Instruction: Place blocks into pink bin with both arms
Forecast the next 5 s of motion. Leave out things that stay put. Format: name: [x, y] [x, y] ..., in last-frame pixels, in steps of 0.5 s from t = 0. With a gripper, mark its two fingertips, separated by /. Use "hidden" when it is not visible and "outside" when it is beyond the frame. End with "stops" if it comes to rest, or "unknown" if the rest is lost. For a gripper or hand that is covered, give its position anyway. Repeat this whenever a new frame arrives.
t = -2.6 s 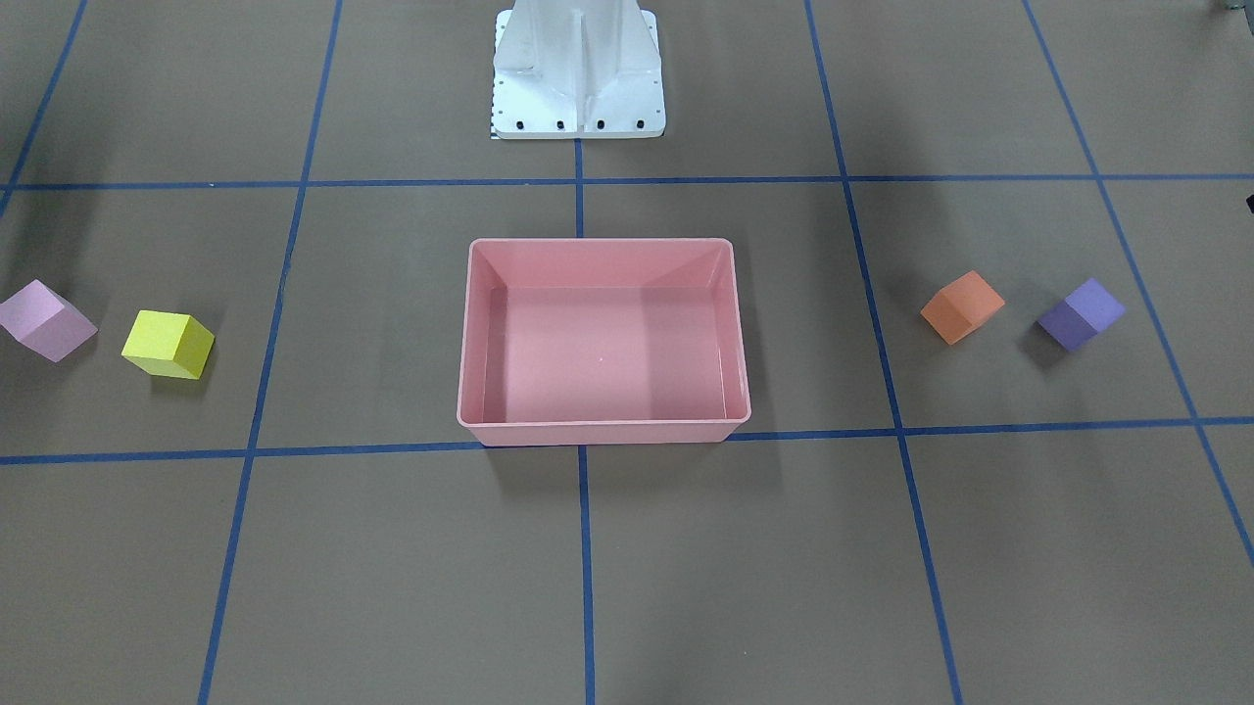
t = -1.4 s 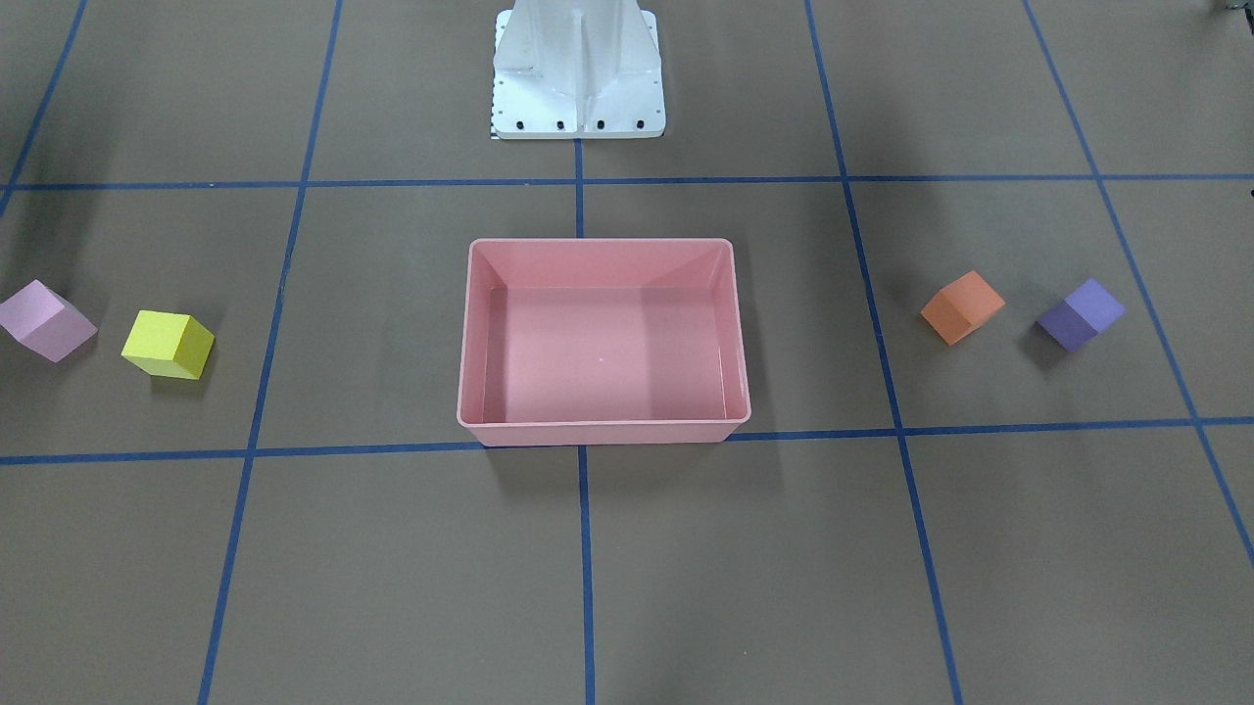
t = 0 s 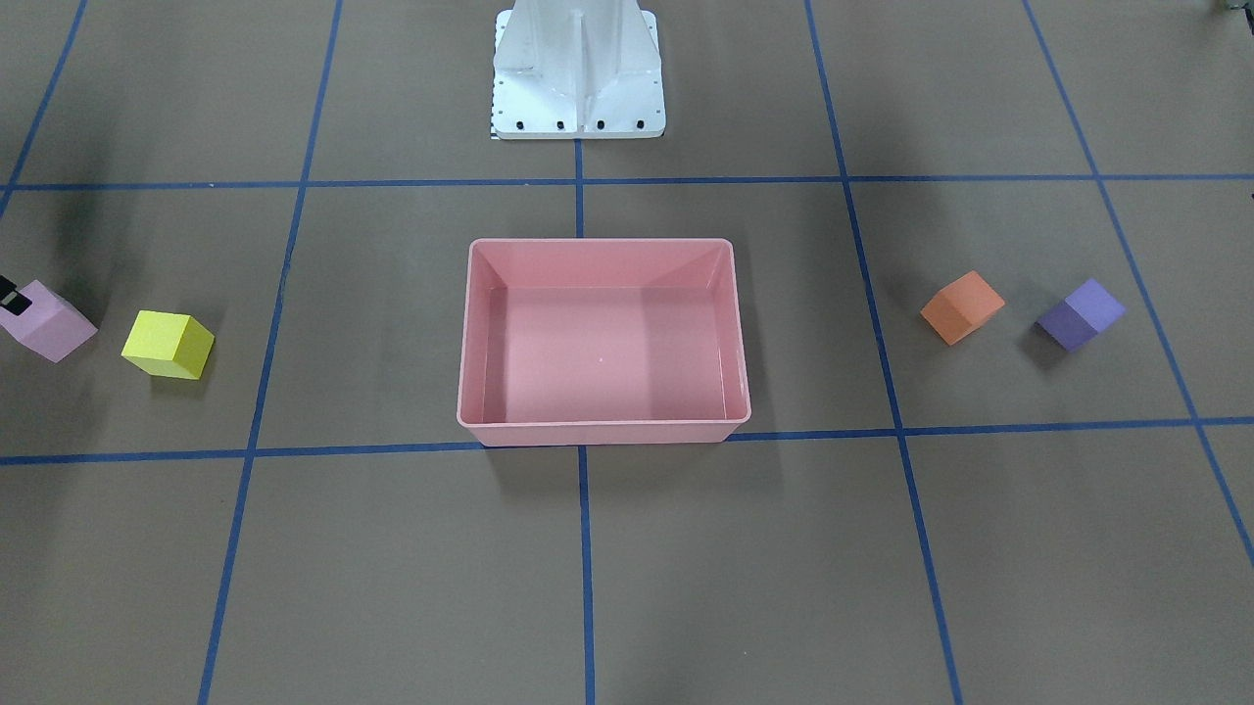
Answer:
light pink block: [47, 321] [47, 321] [47, 321] [74, 323] [173, 328] [272, 333] [389, 325] [521, 307] [545, 312] [559, 319] [566, 323]
robot's left gripper: outside outside outside outside outside outside outside outside/[1225, 248] [1140, 276]/[1083, 297] [1048, 283]/[998, 309] [1020, 279]/[972, 304]
robot's right gripper: [22, 308]/outside [48, 313]/outside [56, 323]/[4, 295] [57, 329]/[10, 303] [61, 322]/[29, 303] [198, 350]/[160, 329] [450, 326]/[409, 306] [547, 308]/[507, 291] [562, 307]/[511, 286] [548, 321]/[484, 293] [489, 347]/[425, 318]

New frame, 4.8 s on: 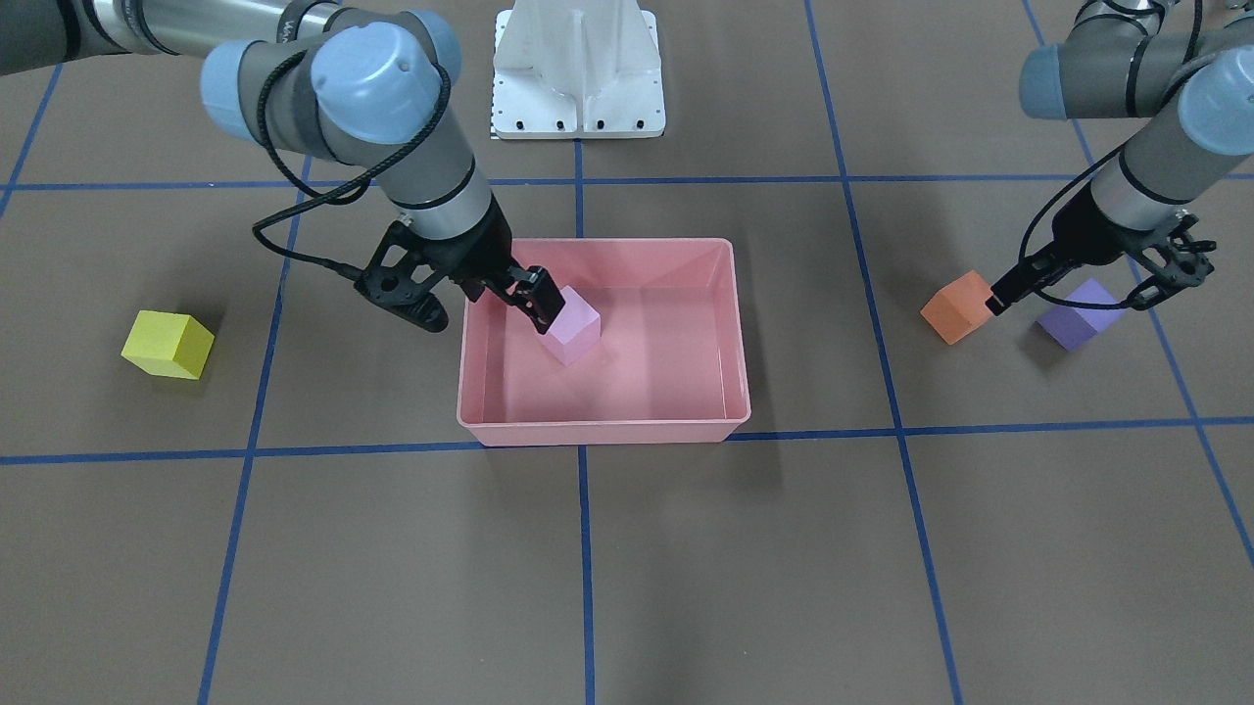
orange block: [962, 307] [962, 307] [962, 307] [962, 307] [906, 284] [823, 282] [737, 282] [686, 286] [678, 294] [677, 308] [680, 319]
robot's left gripper: [1030, 277]/[981, 302] [1013, 282]/[965, 308] [992, 291]/[943, 316] [984, 295]/[942, 317] [928, 275]/[895, 291] [805, 249]/[765, 268] [720, 260]/[678, 278] [702, 277]/[661, 295] [692, 283]/[651, 300] [695, 279]/[644, 301] [698, 270]/[633, 296]
robot's right gripper: [511, 338]/[447, 308] [477, 352]/[413, 323] [467, 354]/[404, 325] [458, 359]/[396, 329] [365, 356]/[302, 327] [203, 333]/[130, 316] [136, 313]/[60, 304] [167, 314]/[94, 314] [178, 322]/[106, 320] [188, 334]/[116, 331] [202, 331]/[133, 328]

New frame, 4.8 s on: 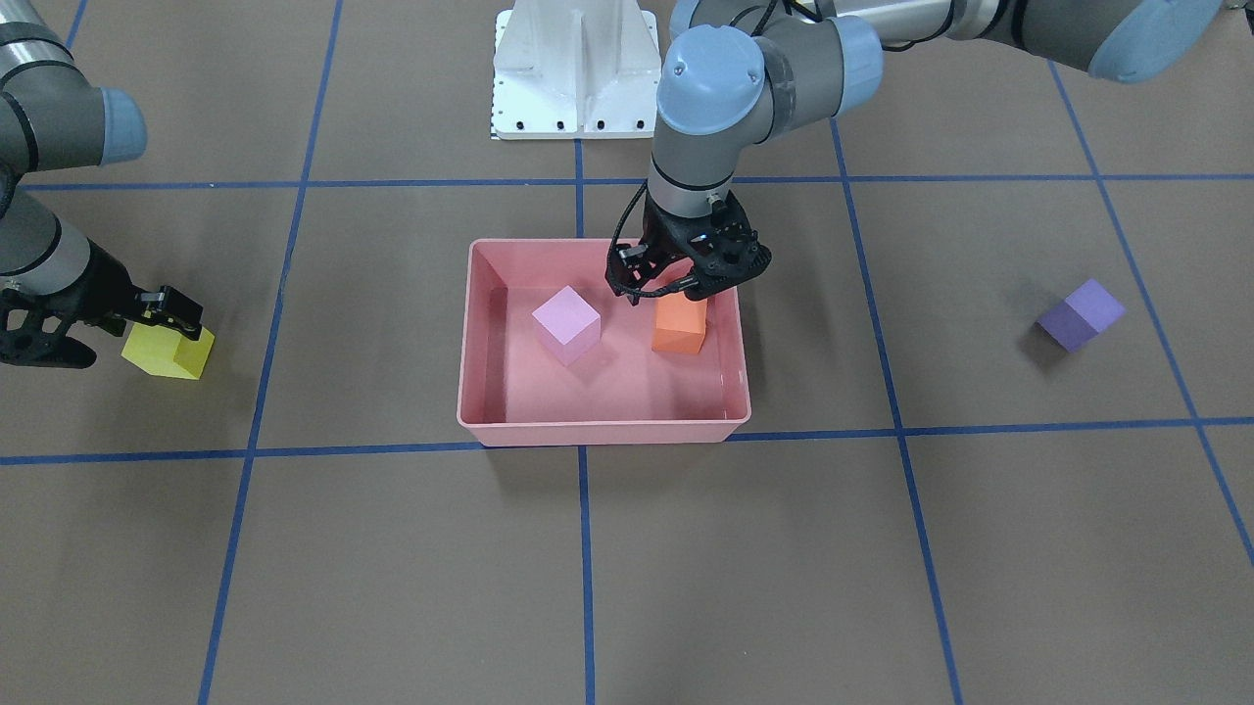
yellow block: [169, 345] [194, 345] [219, 345] [362, 335] [531, 322] [585, 333] [619, 347] [633, 365] stops
purple block: [1082, 313] [1082, 313] [1082, 313] [1082, 313] [1082, 313] [1082, 313] [1082, 313] [1082, 313] [1080, 315] [1077, 317] [1050, 316]
robot's left gripper: [698, 273]/[635, 299] [715, 262]/[647, 285] [864, 264]/[790, 275] [1107, 290]/[1029, 289] [1234, 347]/[1159, 346] [1240, 351]/[1171, 359] [1201, 349]/[1147, 375] [1146, 319]/[1101, 348] [1124, 293]/[1079, 321] [1104, 291]/[1059, 318] [1073, 310]/[1043, 327]
robot's right gripper: [195, 332]/[125, 329] [198, 331]/[147, 329] [225, 328]/[180, 325] [441, 296]/[396, 286] [575, 310]/[533, 298] [624, 326]/[583, 312] [639, 333]/[598, 320] [652, 332]/[586, 312] [651, 332]/[584, 312] [612, 338]/[545, 317] [507, 340]/[444, 315]

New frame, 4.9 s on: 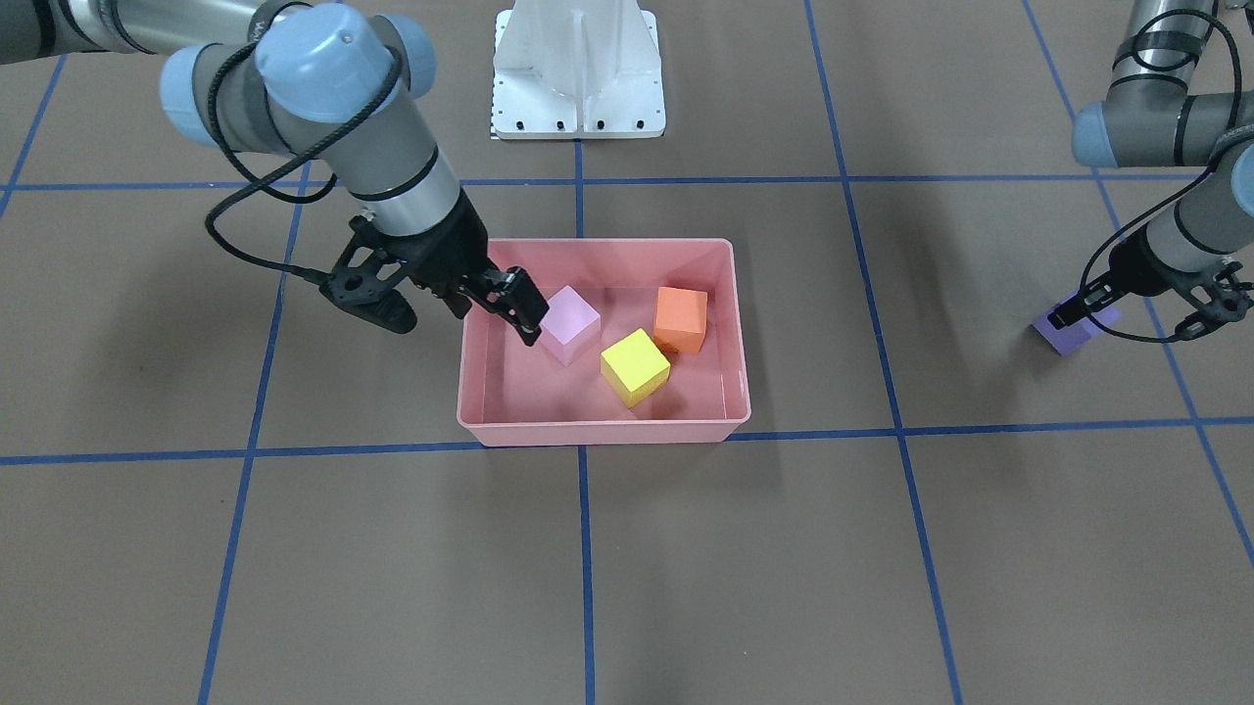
purple block: [1076, 319] [935, 300] [794, 280] [652, 260] [627, 280] [621, 291] [617, 302] stops
robot's left gripper: [1083, 304]/[1051, 323] [986, 316]/[958, 336] [762, 258]/[727, 279] [658, 245]/[621, 264] [639, 265]/[603, 283] [645, 260]/[590, 288] [711, 248]/[648, 269] [960, 239]/[891, 240] [1226, 277]/[1149, 268] outside/[1252, 270] outside
robot's right gripper: [529, 337]/[465, 313] [390, 346]/[327, 324] [292, 355]/[224, 338] [269, 358]/[200, 342] [267, 358]/[198, 342] [264, 358]/[195, 342] [190, 359]/[121, 338] [24, 336]/outside outside outside outside

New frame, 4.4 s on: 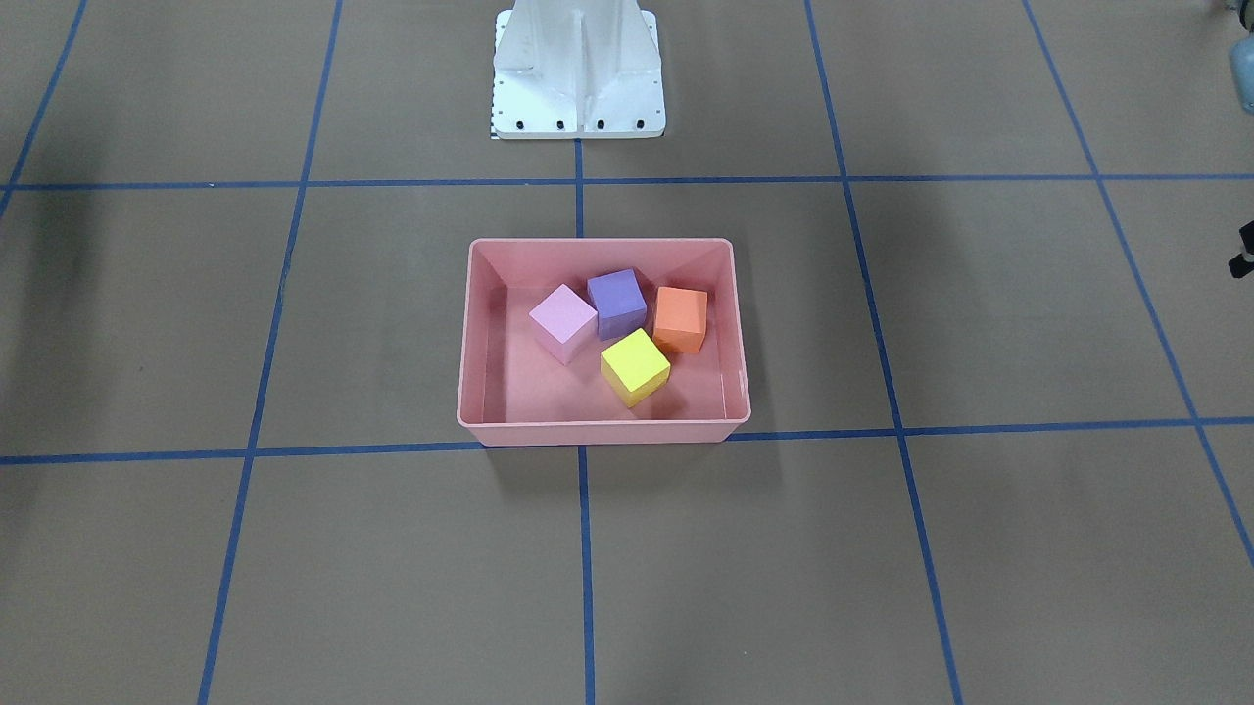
robot's left gripper: outside/[1244, 271] outside outside outside stops

